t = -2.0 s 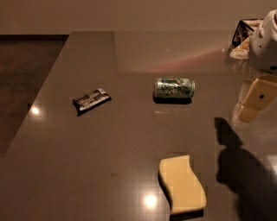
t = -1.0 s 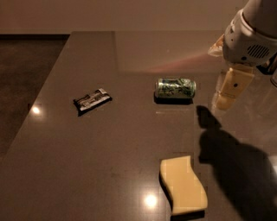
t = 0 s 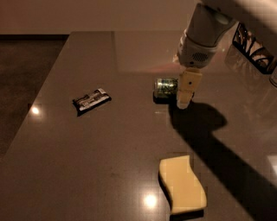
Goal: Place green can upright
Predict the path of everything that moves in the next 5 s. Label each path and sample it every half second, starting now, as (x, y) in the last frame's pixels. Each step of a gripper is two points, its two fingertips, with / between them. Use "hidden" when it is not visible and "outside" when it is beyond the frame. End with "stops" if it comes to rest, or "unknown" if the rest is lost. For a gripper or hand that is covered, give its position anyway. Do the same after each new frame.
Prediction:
green can: (174, 88) (174, 88) (174, 87) (172, 85) (168, 79) (164, 74) (158, 67) (159, 64) (159, 62) (160, 60) (161, 55)
robot gripper: (181, 107)/(174, 61) (181, 108)/(172, 65) (183, 103)/(176, 71) (183, 96)/(177, 75) (180, 89)/(172, 69) (178, 81)/(166, 64) (174, 72)/(159, 54) (174, 68)/(158, 51) (175, 64)/(157, 48) (175, 63)/(158, 47) (176, 59)/(159, 41)

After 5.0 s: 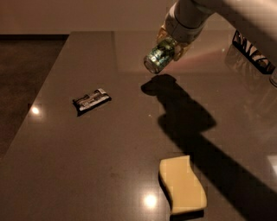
green can: (161, 55) (163, 54) (162, 57) (159, 61) (157, 56) (157, 51) (163, 49) (165, 50) (166, 52) (167, 54) (165, 58)
robot gripper: (176, 59)/(159, 41) (175, 57)/(158, 40) (174, 57)/(155, 42) (172, 59)/(152, 48) (169, 54)/(150, 44) (169, 48)/(150, 40) (174, 45)/(155, 39) (175, 46)/(156, 41) (177, 47)/(157, 43) (177, 49)/(157, 46) (175, 54)/(155, 50)

